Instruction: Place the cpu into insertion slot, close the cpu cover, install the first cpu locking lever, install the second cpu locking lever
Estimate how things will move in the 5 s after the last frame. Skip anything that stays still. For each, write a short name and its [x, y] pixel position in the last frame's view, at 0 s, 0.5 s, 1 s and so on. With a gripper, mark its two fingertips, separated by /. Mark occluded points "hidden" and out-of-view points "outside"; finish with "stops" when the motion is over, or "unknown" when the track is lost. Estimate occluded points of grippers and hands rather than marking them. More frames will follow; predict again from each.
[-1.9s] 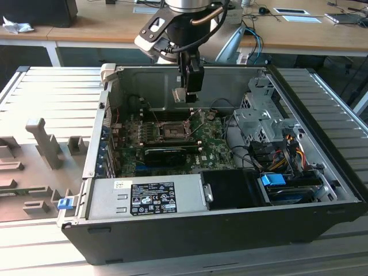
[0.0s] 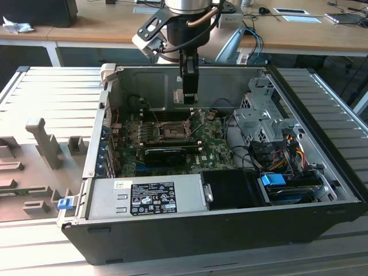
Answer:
silver square CPU chip: [185, 97] [185, 98] [185, 100] [185, 102] [184, 105] [184, 106] [183, 108] [183, 110] [182, 112] [182, 113] [182, 115]
gripper: [189, 104]/[188, 92] [189, 105]/[188, 92] [188, 107]/[188, 95] [188, 111]/[187, 98] [188, 112]/[186, 99] [188, 113]/[186, 101] [188, 115]/[186, 103] [187, 118]/[185, 106] [187, 120]/[185, 107] stops

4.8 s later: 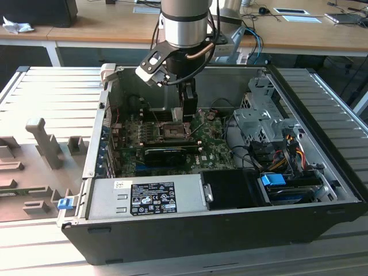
silver square CPU chip: [182, 114] [182, 116] [181, 117] [179, 118] [178, 120] [177, 122] [176, 124] [175, 127] [174, 128] stops
gripper: [187, 122]/[185, 109] [187, 123]/[184, 111] [186, 125]/[184, 113] [183, 127]/[181, 114] [181, 127]/[179, 114] [180, 129]/[178, 117] [179, 132]/[177, 120] [178, 134]/[176, 122] [177, 136]/[175, 124] stops

